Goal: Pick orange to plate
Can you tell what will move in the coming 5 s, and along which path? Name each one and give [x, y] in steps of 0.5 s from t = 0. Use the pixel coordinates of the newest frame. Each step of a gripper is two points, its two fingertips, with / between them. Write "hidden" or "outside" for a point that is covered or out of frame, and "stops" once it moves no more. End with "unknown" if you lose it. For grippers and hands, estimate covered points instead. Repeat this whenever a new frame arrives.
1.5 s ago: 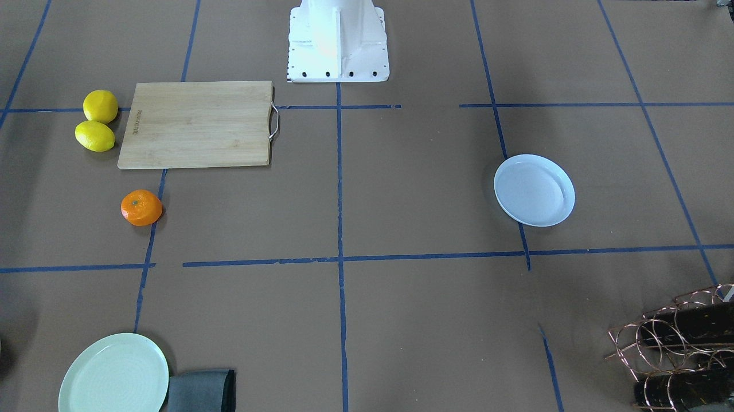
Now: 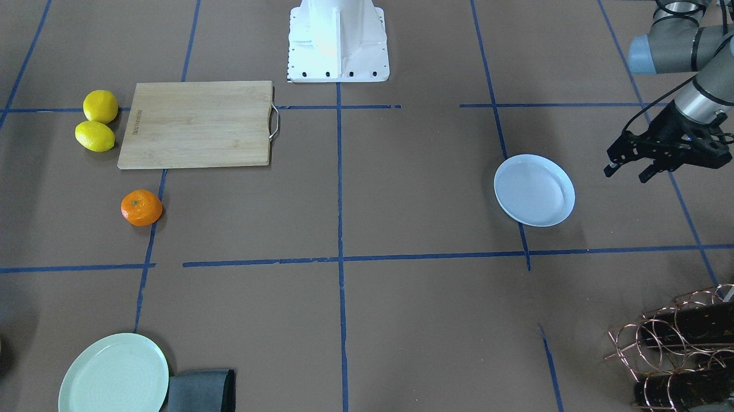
pale blue plate: [534, 190] [534, 190] [529, 188] [521, 183] [512, 179] [465, 185] [408, 194] [351, 202] [335, 205] stops
robot's left gripper: [641, 178]/[606, 171] [587, 182]/[562, 180] [572, 185]/[553, 184] [559, 184]/[558, 184] [532, 179]/[531, 179] [442, 194]/[441, 194] [376, 190]/[375, 191] [375, 192]/[368, 193] [445, 183]/[406, 180] [613, 183]/[562, 173] outside/[727, 145]
robot's right gripper: outside outside outside outside outside outside outside outside outside outside [35, 209]/outside

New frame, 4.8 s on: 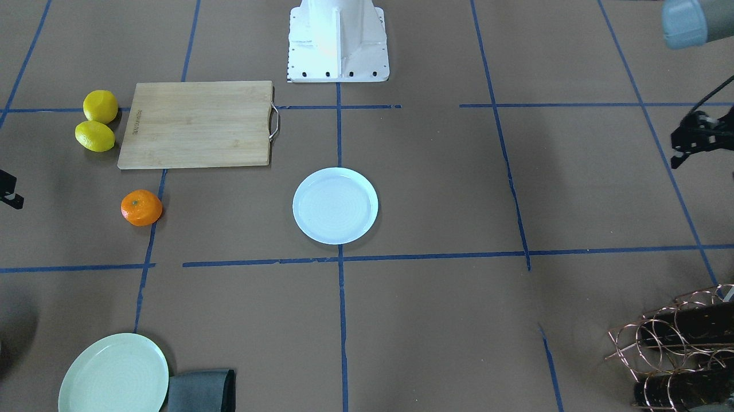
robot's left gripper: [706, 175]/[652, 163] outside outside stops
robot's right gripper: [16, 204]/outside [52, 211]/outside [117, 214]/[68, 223] [156, 213]/[110, 219] [164, 211]/[120, 217] [163, 212]/[119, 218] [169, 212]/[132, 217] [213, 215]/[178, 218] [300, 214]/[266, 213] [348, 213]/[316, 211] [354, 212]/[318, 209]

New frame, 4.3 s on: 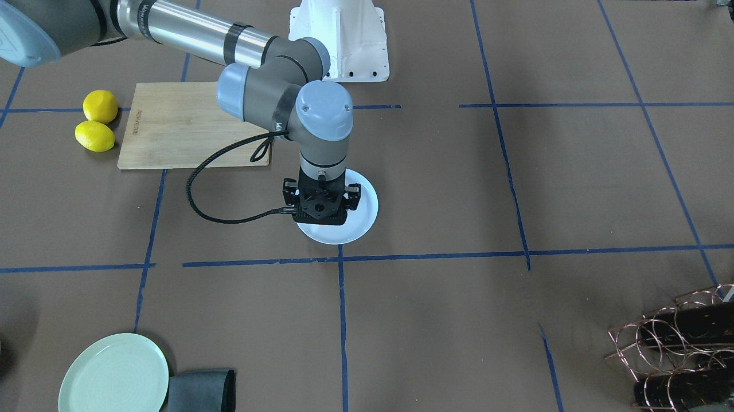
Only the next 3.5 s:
robot's right gripper: [341, 214]/[309, 212] [351, 212]/[320, 210] [350, 217]/[309, 215] [251, 218]/[201, 224] [47, 207]/outside outside outside outside

